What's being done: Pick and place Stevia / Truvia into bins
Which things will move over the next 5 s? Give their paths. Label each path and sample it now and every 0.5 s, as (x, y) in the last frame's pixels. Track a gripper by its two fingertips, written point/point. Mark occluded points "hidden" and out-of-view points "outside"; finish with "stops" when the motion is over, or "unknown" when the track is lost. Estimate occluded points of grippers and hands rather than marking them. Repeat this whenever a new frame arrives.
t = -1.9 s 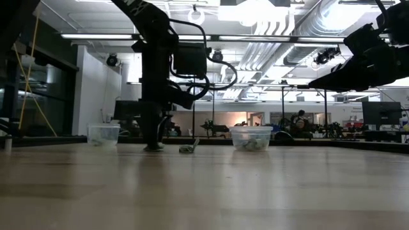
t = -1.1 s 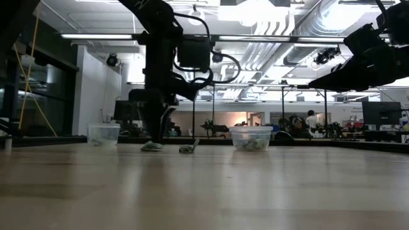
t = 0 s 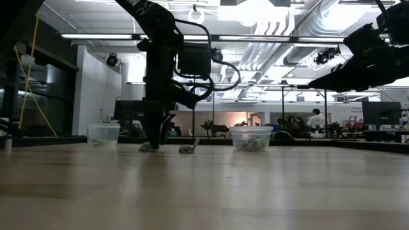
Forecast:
green and white sweetener packet: (150, 146) (149, 146) (146, 146) (141, 119) (117, 107) (111, 113) (105, 136) stops
green and white sweetener packet: (149, 148) (149, 148) (144, 148) (139, 148) (139, 148) (139, 148) (139, 148) (139, 148) (139, 148) (139, 148) (134, 142)
robot's left gripper: (162, 145)/(156, 149) (161, 145)/(156, 149) (158, 146)/(157, 148) (148, 120)/(147, 120) (123, 111)/(122, 112) (118, 116)/(118, 116) (119, 114)/(120, 116) (167, 124)/(165, 124) (135, 140)/(140, 141) (140, 145)/(150, 147) (133, 149)/(138, 150)

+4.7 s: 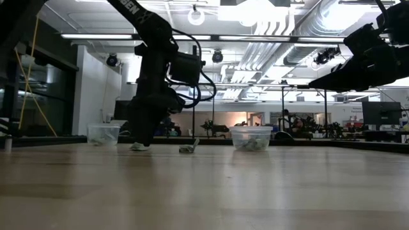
green and white sweetener packet: (139, 148) (130, 138) (122, 130) (114, 134) (108, 137) stops
bent sweetener packet: (189, 148) (189, 148) (189, 148) (189, 148) (189, 148) (189, 148) (189, 148) (189, 148) (205, 137) (250, 114) (249, 134)
robot's left gripper: (138, 145)/(147, 147) (132, 150)/(134, 151) (122, 122)/(122, 123) (109, 113)/(110, 114) (109, 113)/(111, 117) (157, 126)/(159, 126) (196, 134)/(195, 136) (192, 152)/(189, 157) (209, 142)/(208, 142) (253, 112)/(254, 112) (249, 116)/(253, 118)

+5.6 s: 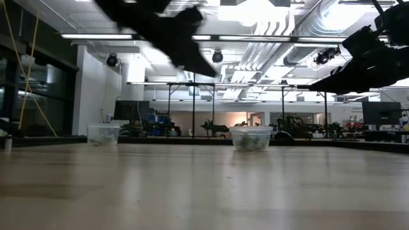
robot's left gripper: (218, 75)/(219, 75) (130, 40)/(129, 39) (110, 47)/(109, 46) (106, 54)/(106, 53) (102, 52)/(101, 52) (101, 51)/(100, 50) (104, 53)/(96, 48) stops
robot's right gripper: (313, 89)/(311, 90) (313, 89)/(311, 90) (313, 90)/(311, 91) (321, 60)/(315, 62) (316, 45)/(312, 48) (320, 44)/(316, 48) stops

